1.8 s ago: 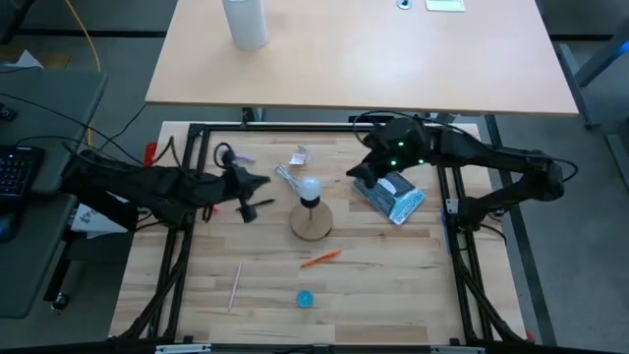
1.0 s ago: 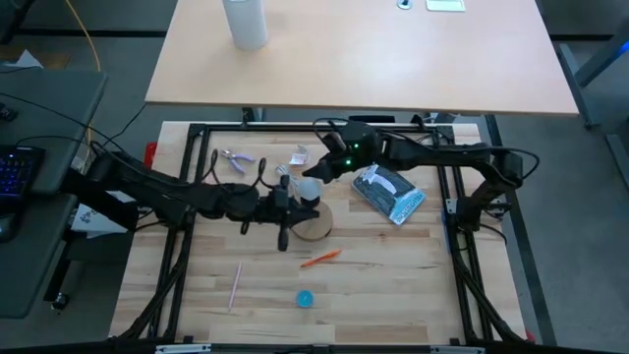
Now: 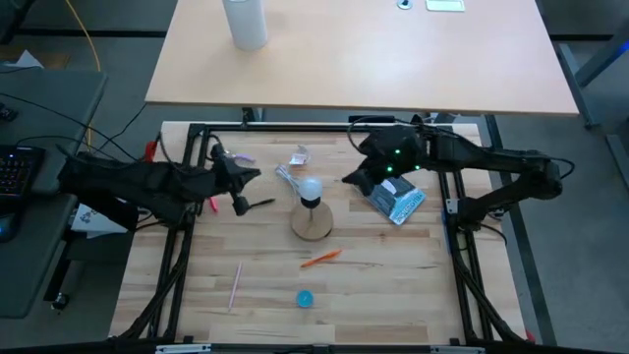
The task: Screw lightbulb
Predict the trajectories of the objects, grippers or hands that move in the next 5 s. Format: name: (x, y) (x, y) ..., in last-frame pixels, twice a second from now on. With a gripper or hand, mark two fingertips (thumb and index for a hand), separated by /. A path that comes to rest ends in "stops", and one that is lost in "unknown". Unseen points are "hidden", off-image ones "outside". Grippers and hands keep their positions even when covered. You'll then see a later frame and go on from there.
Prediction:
robot's left gripper: (260, 172)/(260, 172) (299, 205)/(299, 205) (320, 207)/(320, 207) (295, 192)/(295, 192) (260, 175)/(260, 175) (252, 172)/(252, 172) (252, 172)/(252, 172) (287, 166)/(287, 166) (306, 173)/(306, 173) (309, 184)/(309, 184) (289, 199)/(289, 199)
robot's right gripper: (342, 180)/(342, 180) (318, 162)/(318, 162) (306, 174)/(306, 174) (323, 180)/(323, 180) (350, 180)/(350, 180) (362, 183)/(362, 183) (362, 183)/(362, 183) (329, 213)/(329, 213) (304, 207)/(304, 207) (304, 205)/(304, 205) (326, 186)/(326, 186)

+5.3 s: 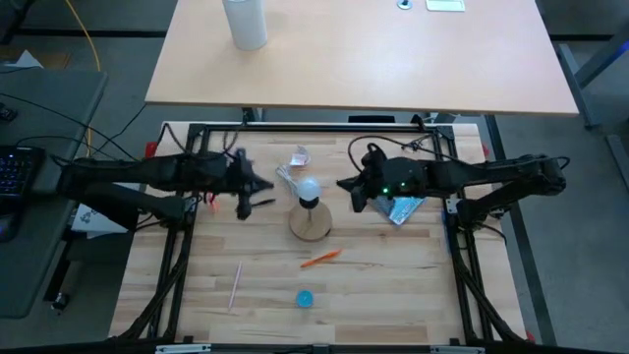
robot's left gripper: (274, 188)/(274, 188) (308, 166)/(308, 166) (303, 187)/(303, 187) (273, 184)/(273, 184) (306, 164)/(306, 164) (308, 186)/(308, 186) (271, 188)/(271, 188) (299, 156)/(299, 156) (312, 181)/(312, 181) (277, 198)/(277, 198) (282, 166)/(282, 166)
robot's right gripper: (337, 182)/(337, 182) (305, 209)/(305, 209) (315, 195)/(315, 195) (343, 175)/(343, 175) (312, 209)/(312, 209) (313, 196)/(313, 196) (344, 179)/(344, 179) (319, 205)/(319, 205) (313, 199)/(313, 199) (341, 178)/(341, 178) (335, 193)/(335, 193)

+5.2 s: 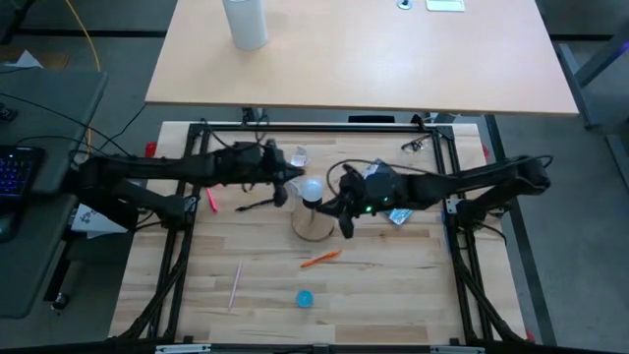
robot's left gripper: (303, 172)/(303, 172) (308, 185)/(308, 185) (266, 199)/(266, 199) (288, 164)/(288, 164) (312, 182)/(312, 182) (272, 192)/(272, 192) (290, 164)/(290, 164) (314, 177)/(314, 177) (280, 201)/(280, 201) (276, 162)/(276, 162) (318, 174)/(318, 174)
robot's right gripper: (318, 207)/(318, 207) (311, 202)/(311, 202) (348, 182)/(348, 182) (320, 208)/(320, 208) (310, 201)/(310, 201) (349, 180)/(349, 180) (331, 201)/(331, 201) (307, 202)/(307, 202) (338, 183)/(338, 183) (342, 184)/(342, 184) (305, 211)/(305, 211)

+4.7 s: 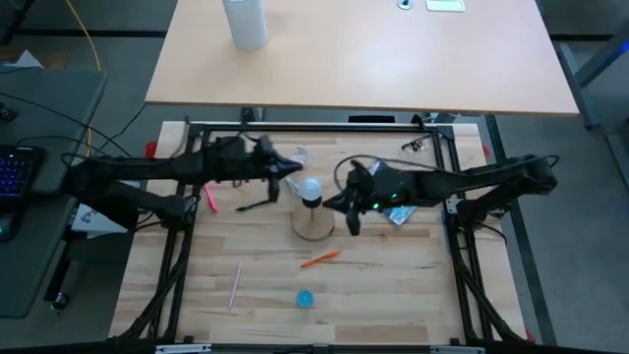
white light bulb: (311, 190) (310, 191) (307, 260) (287, 292) (263, 280) (256, 268) (258, 277) (261, 294) (268, 308) (288, 311) (292, 314)
robot's left gripper: (300, 166)/(300, 166) (316, 181)/(316, 181) (277, 192)/(277, 192) (256, 202)/(256, 202) (255, 213)/(255, 213) (283, 219)/(283, 219) (271, 218)/(271, 218) (264, 213)/(264, 213) stops
robot's right gripper: (324, 201)/(324, 201) (305, 202)/(305, 202) (333, 183)/(333, 183) (365, 191)/(365, 191) (371, 210)/(371, 210) (370, 212)/(370, 212) (395, 184)/(395, 184) (403, 187)/(403, 187) (389, 192)/(389, 192) (389, 206)/(389, 206) (381, 203)/(381, 203)

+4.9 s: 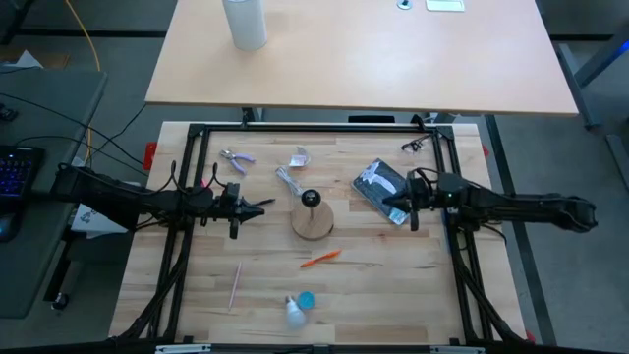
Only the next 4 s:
white light bulb: (295, 314) (278, 315) (282, 315) (287, 315) (284, 315) (278, 315) (294, 314) (289, 315) (278, 315)
human hand: outside outside outside outside outside outside (0, 232)/(10, 221) (0, 224)/(16, 208) (0, 218)/(15, 204)
robot's left gripper: (264, 213)/(264, 213) (264, 213)/(264, 213) (260, 210)/(260, 210) (248, 201)/(248, 201) stops
robot's right gripper: (381, 200)/(381, 200) (383, 201)/(383, 201) (386, 204)/(386, 204) (397, 196)/(397, 196) stops

